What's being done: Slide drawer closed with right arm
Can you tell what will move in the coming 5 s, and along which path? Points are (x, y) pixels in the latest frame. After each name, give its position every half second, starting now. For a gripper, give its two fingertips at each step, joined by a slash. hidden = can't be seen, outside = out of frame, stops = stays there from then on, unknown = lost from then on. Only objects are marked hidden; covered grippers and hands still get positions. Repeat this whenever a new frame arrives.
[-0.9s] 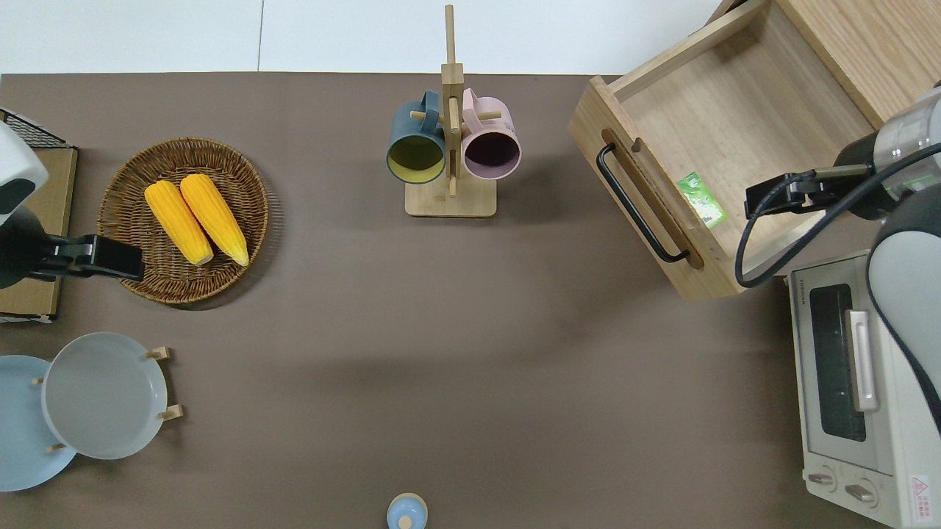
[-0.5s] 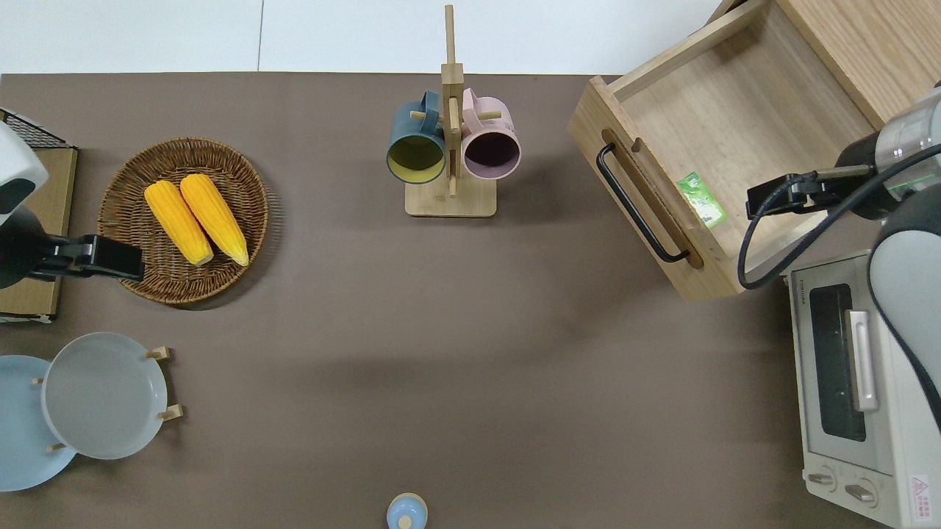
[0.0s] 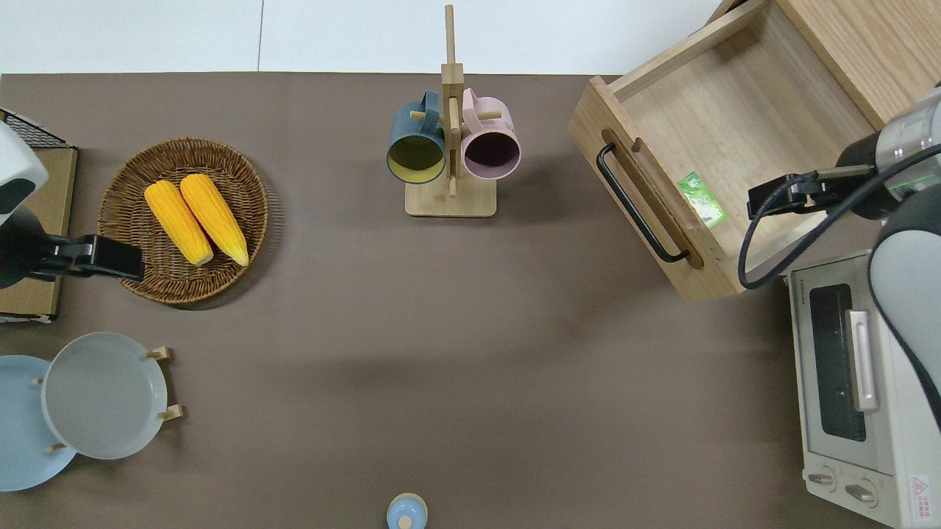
right gripper: (748, 193)/(750, 212) (770, 190)/(772, 210) (791, 192)/(793, 213) (811, 196)/(814, 216) (818, 199)/(821, 220) (734, 207)/(738, 227) (650, 214)/(656, 234) (607, 216)/(613, 235) (609, 212)/(616, 229) (611, 208)/(619, 223) (621, 201)/(630, 215)

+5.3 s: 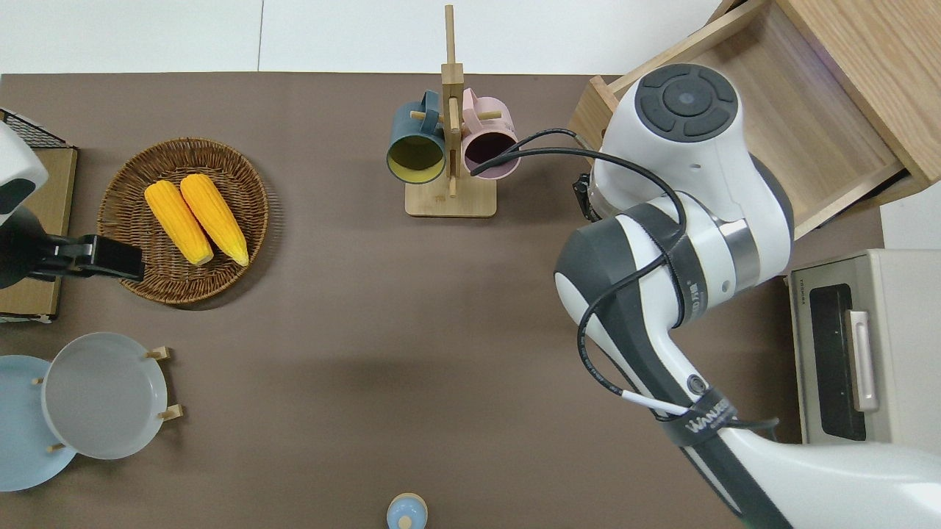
wooden drawer with black handle: (735, 150) (759, 135) (791, 115) (824, 96) (855, 78) (883, 61) stops
right gripper: (631, 195)/(640, 210) (656, 178)/(664, 192) (687, 159)/(696, 174) (720, 141)/(729, 156) (754, 125)/(763, 140) (787, 113)/(796, 128) (791, 110)/(800, 125) (789, 110)/(798, 125) (758, 114)/(766, 130) (683, 140)/(689, 159) (684, 178)/(690, 199)

